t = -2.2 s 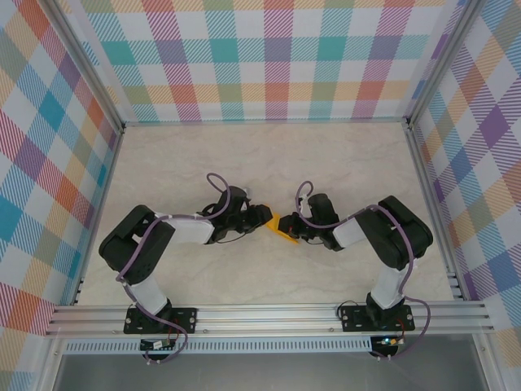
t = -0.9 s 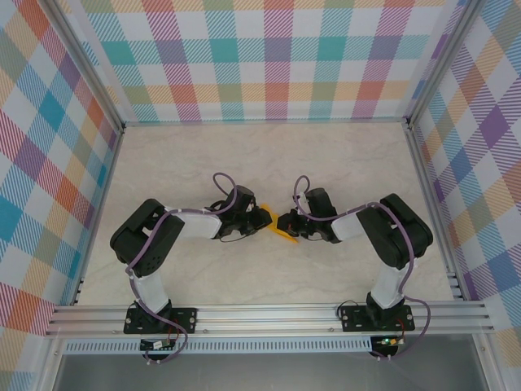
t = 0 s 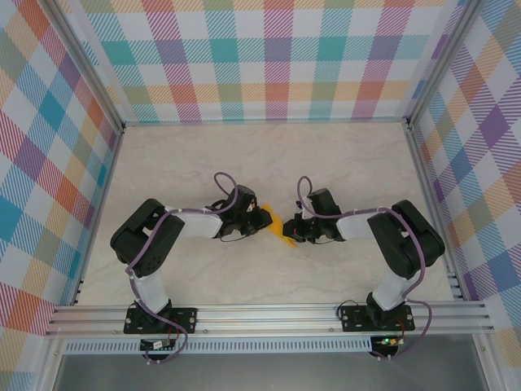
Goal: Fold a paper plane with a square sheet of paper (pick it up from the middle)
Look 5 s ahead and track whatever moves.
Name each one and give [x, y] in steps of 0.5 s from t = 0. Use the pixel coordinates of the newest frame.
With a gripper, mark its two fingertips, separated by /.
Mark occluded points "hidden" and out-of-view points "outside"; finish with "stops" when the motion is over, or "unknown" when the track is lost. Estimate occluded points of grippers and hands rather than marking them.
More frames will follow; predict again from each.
robot's right gripper: [281, 234]/[282, 234] [282, 235]/[282, 235] [281, 234]/[284, 236] [286, 239]/[289, 240] [288, 239]/[292, 240] [276, 234]/[279, 234] [278, 236]/[281, 237] [283, 238]/[285, 239] [287, 242]/[289, 242] [291, 242]/[293, 242] [284, 243]/[287, 243]

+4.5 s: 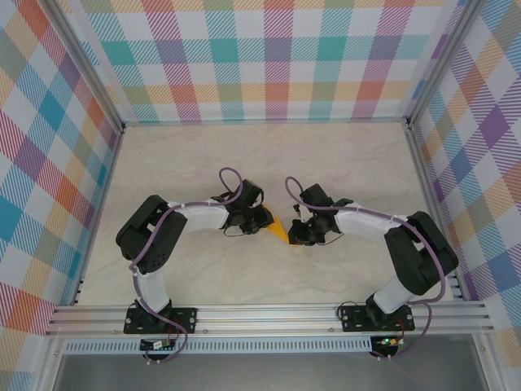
robot's left gripper: [265, 225]/[270, 223] [265, 226]/[270, 223] [265, 226]/[270, 223] [265, 226]/[270, 223] [265, 226]/[270, 223] [265, 226]/[270, 223] [265, 226]/[270, 223] [265, 225]/[271, 222] [260, 219]/[266, 217] [252, 213]/[258, 211] [238, 206]/[244, 203]

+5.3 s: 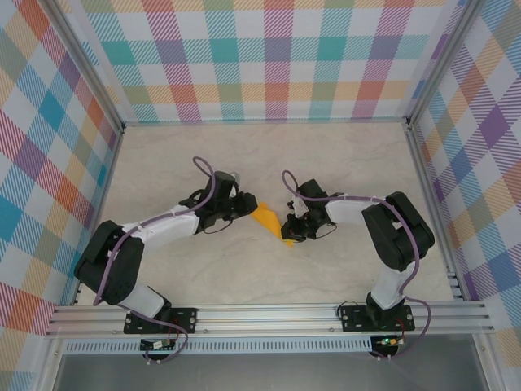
robot's left gripper: [249, 206]/[255, 204] [276, 229]/[277, 228] [279, 228]/[280, 227] [275, 228]/[276, 228] [261, 220]/[263, 219] [251, 211]/[252, 210] [245, 207]/[247, 206] [223, 192]/[229, 190] [227, 211]/[246, 205] [259, 215]/[278, 211] [256, 223]/[264, 221]
robot's right gripper: [282, 240]/[283, 240] [283, 240]/[283, 240] [283, 240]/[283, 240] [283, 240]/[283, 240] [283, 240]/[283, 240] [283, 240]/[283, 240] [282, 240]/[282, 240] [281, 235]/[286, 236] [286, 213]/[310, 216] [307, 218]/[333, 225] [308, 217]/[334, 224]

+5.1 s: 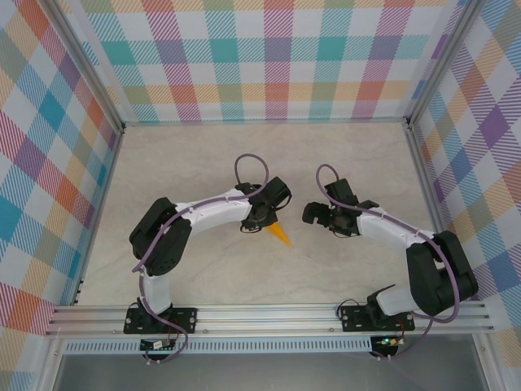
orange folded paper: [267, 219] [275, 218] [283, 216] [292, 216] [289, 222] [283, 227] stops
robot's left gripper: [256, 222]/[263, 220] [261, 222]/[261, 221] [266, 206]/[266, 206] [281, 212]/[281, 212] [279, 222]/[279, 222] [272, 226]/[272, 226] [271, 227]/[271, 227] stops
robot's right gripper: [308, 217]/[334, 224] [308, 217]/[334, 225] [312, 209]/[338, 218] [307, 209]/[331, 218] [298, 216]/[311, 222] [286, 226]/[295, 229] [283, 229]/[293, 231] [279, 235]/[291, 236] [275, 242]/[288, 242] [280, 241]/[289, 241] [279, 235]/[287, 235]

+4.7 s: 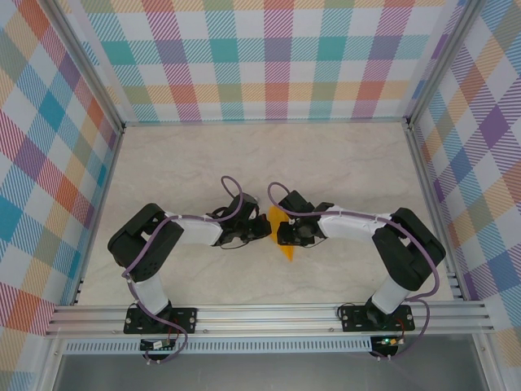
orange folded paper: [281, 228] [281, 228] [282, 228] [282, 225] [281, 226] [282, 226] [282, 221] [284, 222] [283, 222] [281, 206] [279, 193]
robot's left gripper: [269, 230]/[270, 230] [270, 229]/[270, 229] [265, 227]/[271, 225] [238, 218]/[248, 215] [229, 228]/[240, 224] [229, 229]/[240, 225] [225, 230]/[240, 224] [217, 235]/[236, 227] [217, 235]/[236, 228] [210, 238]/[234, 228] [203, 240]/[230, 229]
robot's right gripper: [282, 240]/[290, 240] [279, 234]/[286, 234] [282, 241]/[286, 241] [282, 235]/[286, 235] [279, 231]/[286, 231] [281, 233]/[286, 232] [282, 226]/[284, 226] [282, 229]/[286, 228] [279, 230]/[287, 229] [280, 220]/[281, 219] [279, 198]/[281, 198]

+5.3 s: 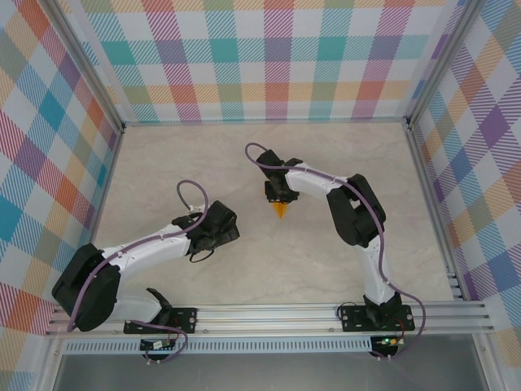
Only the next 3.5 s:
robot's left gripper: [202, 241]/[229, 230] [199, 241]/[226, 230] [180, 218]/[208, 205] [145, 215]/[172, 200] [144, 207]/[172, 198] [158, 198]/[186, 194] [165, 198]/[191, 194] [166, 194]/[193, 192]
robot's right gripper: [276, 198]/[282, 198] [271, 192]/[287, 192] [288, 161]/[318, 164] [357, 196]/[386, 206] [360, 198]/[388, 206] [353, 185]/[381, 189] [348, 187]/[375, 189] [347, 187]/[374, 189]

